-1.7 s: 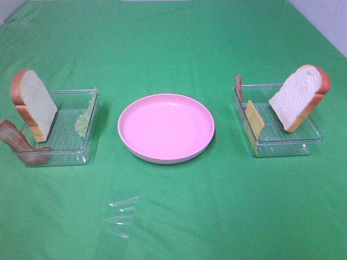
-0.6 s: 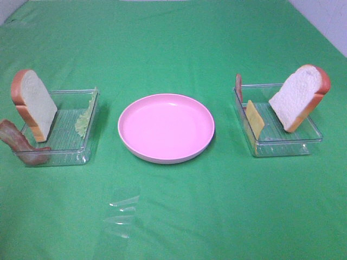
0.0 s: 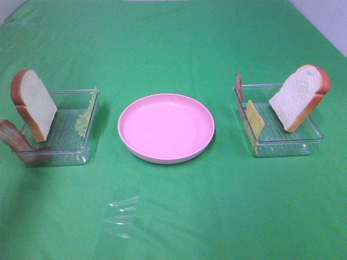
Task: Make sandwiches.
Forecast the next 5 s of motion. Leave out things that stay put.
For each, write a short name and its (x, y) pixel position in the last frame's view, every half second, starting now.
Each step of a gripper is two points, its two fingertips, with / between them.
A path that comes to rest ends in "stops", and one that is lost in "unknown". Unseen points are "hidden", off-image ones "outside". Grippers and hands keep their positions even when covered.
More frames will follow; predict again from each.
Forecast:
white bread slice: (34, 105) (34, 105) (34, 105) (34, 105) (34, 105) (34, 105) (34, 105) (34, 105) (32, 92) (50, 53) (76, 19)
left gripper: outside (0, 83)/(39, 85) (0, 96)/(46, 97) (7, 106)/(44, 107) (10, 108)/(41, 108) (13, 107)/(39, 108) (15, 107)/(37, 108) (17, 106)/(34, 107) (16, 93)/(32, 95) (35, 53)/(50, 53) (61, 19)/(76, 17)

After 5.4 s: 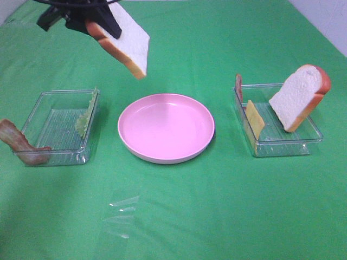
white bread slice: (119, 38) (153, 80) (175, 106) (180, 110) (180, 113) (173, 118) (168, 118) (164, 126) stops
left gripper: (105, 40)/(119, 38) (142, 83)/(155, 81) (165, 108)/(177, 106) (168, 113)/(181, 110) (169, 115)/(181, 113) (156, 122)/(191, 108) (136, 104)/(181, 93) (105, 61)/(155, 58) (80, 70)/(132, 70) (59, 91)/(110, 94) (62, 105)/(109, 109)

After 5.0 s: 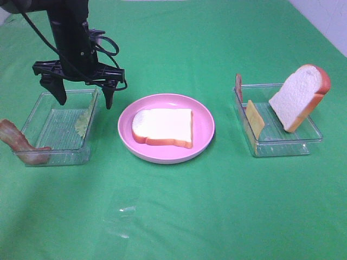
green lettuce leaf: (86, 114) (86, 114) (86, 112) (98, 82) (138, 78) (173, 97) (183, 107) (181, 114) (172, 117) (167, 120) (165, 124)
left gripper: (62, 105)/(109, 109) (80, 107)/(91, 108) (84, 104)/(89, 105) (94, 76)/(98, 77) (133, 71)/(138, 71) (169, 90)/(174, 89) (180, 102)/(184, 101) (172, 109)/(177, 108) (156, 112)/(160, 111) (146, 108)/(160, 110) (128, 96)/(159, 102)

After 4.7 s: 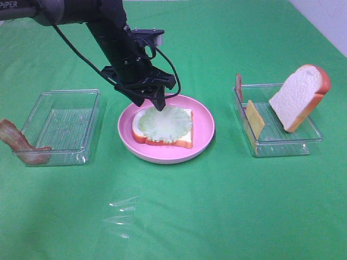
bacon strip: (22, 145) (22, 145) (22, 145) (22, 145) (22, 145) (22, 145) (22, 145) (22, 145) (22, 145) (20, 121) (58, 53)
left gripper: (139, 106)/(160, 110) (118, 87)/(158, 94) (67, 67)/(120, 73) (16, 97)/(59, 99) (0, 119)/(35, 120) (0, 127)/(31, 130) (0, 136)/(26, 139) (2, 138)/(19, 141) (5, 138)/(11, 139) (12, 116)/(17, 117) (50, 49)/(54, 49)

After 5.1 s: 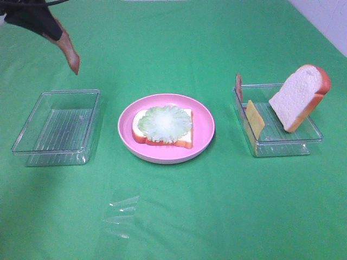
bacon strip: (64, 44) (138, 53) (191, 102) (190, 112) (177, 118) (169, 118) (165, 119) (163, 122) stops
left gripper: (55, 40)/(59, 39) (130, 50)/(135, 48) (187, 102)/(191, 100) (185, 113)/(189, 112) (163, 114)/(167, 113) (152, 113)/(157, 112) (147, 112)/(152, 111) (131, 102)/(158, 113) (104, 75)/(147, 91) (22, 56)/(71, 63) (0, 66)/(30, 69)

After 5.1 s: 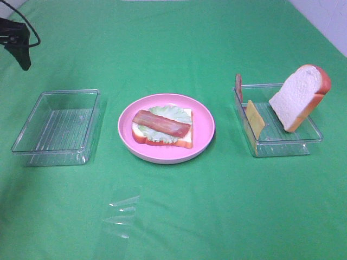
right gripper: outside outside outside outside outside outside outside outside (253, 30)/(305, 38) (245, 43)/(295, 51) (232, 66)/(278, 72)

